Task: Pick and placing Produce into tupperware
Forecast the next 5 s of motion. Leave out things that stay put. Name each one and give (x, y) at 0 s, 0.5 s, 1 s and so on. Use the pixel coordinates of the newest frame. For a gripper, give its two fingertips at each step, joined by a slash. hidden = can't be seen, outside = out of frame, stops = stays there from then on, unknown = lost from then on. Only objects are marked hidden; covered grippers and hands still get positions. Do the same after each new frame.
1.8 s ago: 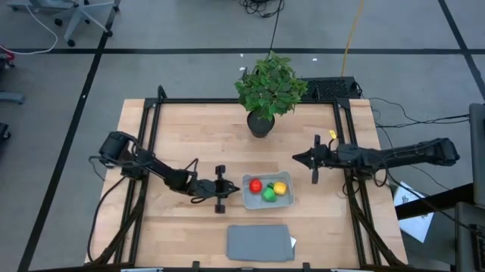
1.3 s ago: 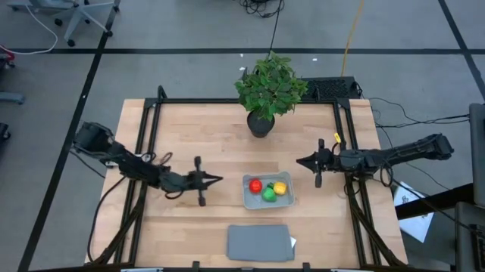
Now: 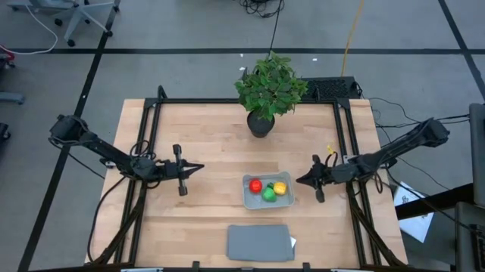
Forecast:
robot's left gripper: (205, 167)/(205, 167) (205, 167)/(205, 167) (205, 167)/(205, 167) (205, 167)/(205, 167) (205, 167)/(205, 167) (205, 167)/(205, 167) (205, 167)/(205, 167) (205, 169)/(205, 169) (205, 168)/(205, 168) (200, 163)/(200, 163) (189, 154)/(189, 154)
robot's right gripper: (297, 181)/(297, 181) (293, 183)/(293, 183) (290, 185)/(290, 185) (290, 186)/(290, 186) (290, 187)/(290, 187) (290, 189)/(290, 189) (291, 189)/(291, 189) (292, 189)/(292, 189) (292, 178)/(292, 178) (291, 168)/(291, 168) (297, 157)/(297, 157)

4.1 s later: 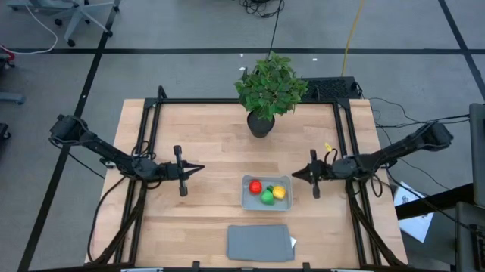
robot's left gripper: (205, 168)/(205, 168) (197, 161)/(197, 161) (188, 153)/(188, 153) (183, 154)/(183, 154) (185, 153)/(185, 153) (188, 156)/(188, 156) (191, 164)/(191, 164) (194, 168)/(194, 168) stops
robot's right gripper: (292, 176)/(292, 176) (292, 166)/(292, 166) (298, 157)/(298, 157) (306, 158)/(306, 158) (306, 157)/(306, 157) (305, 158)/(305, 158) stops

